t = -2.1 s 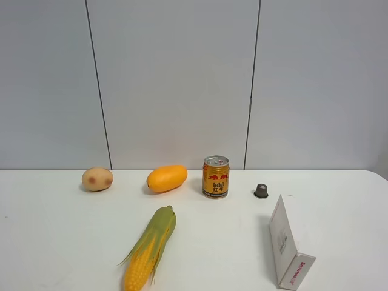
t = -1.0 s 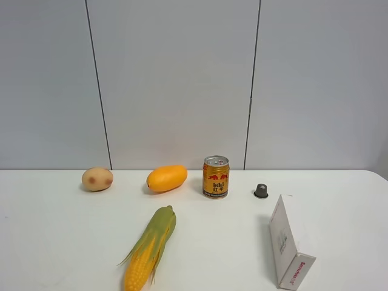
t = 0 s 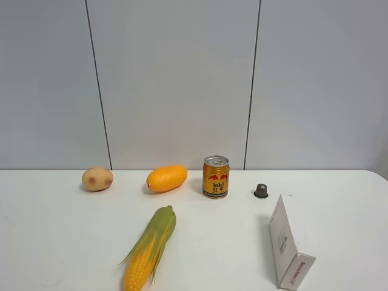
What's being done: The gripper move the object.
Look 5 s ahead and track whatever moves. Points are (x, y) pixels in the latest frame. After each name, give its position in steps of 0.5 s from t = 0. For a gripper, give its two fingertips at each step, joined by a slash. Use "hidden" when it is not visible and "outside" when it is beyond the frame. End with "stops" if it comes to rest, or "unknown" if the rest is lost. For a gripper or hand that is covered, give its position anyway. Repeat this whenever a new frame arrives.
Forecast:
black robot gripper: outside outside outside outside (45, 132)/(8, 123) (75, 145)/(36, 138) (101, 164)/(64, 161) (100, 171)/(66, 170) (106, 173)/(72, 173) (113, 178)/(80, 176) (117, 181)/(84, 179)

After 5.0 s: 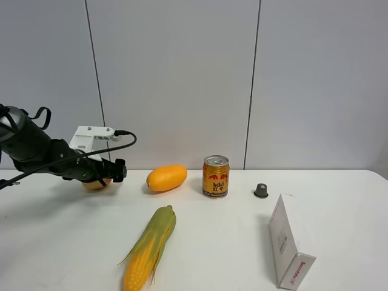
tan potato with brown spots: (97, 178) (95, 174) (94, 172) (91, 155) (110, 115) (160, 125) (213, 191) (226, 215) (224, 229) (220, 231) (218, 231)
black robot gripper: (117, 181)/(84, 179) (106, 182)/(78, 180) (99, 179)/(82, 177) (92, 159)/(82, 156) (114, 119)/(101, 114) (166, 130)/(152, 124) (218, 194)/(205, 189) (231, 217)/(218, 213) (229, 229)/(217, 226) (250, 226)/(204, 226) (258, 201)/(204, 206)

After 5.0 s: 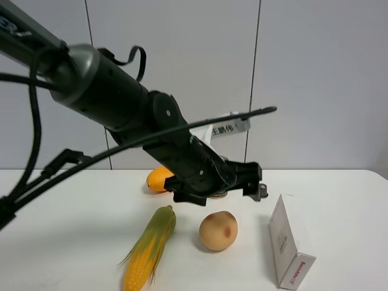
black robot gripper: (258, 201)/(204, 206) (193, 143)/(143, 139) (129, 86)/(82, 73) outside outside outside outside outside outside outside outside

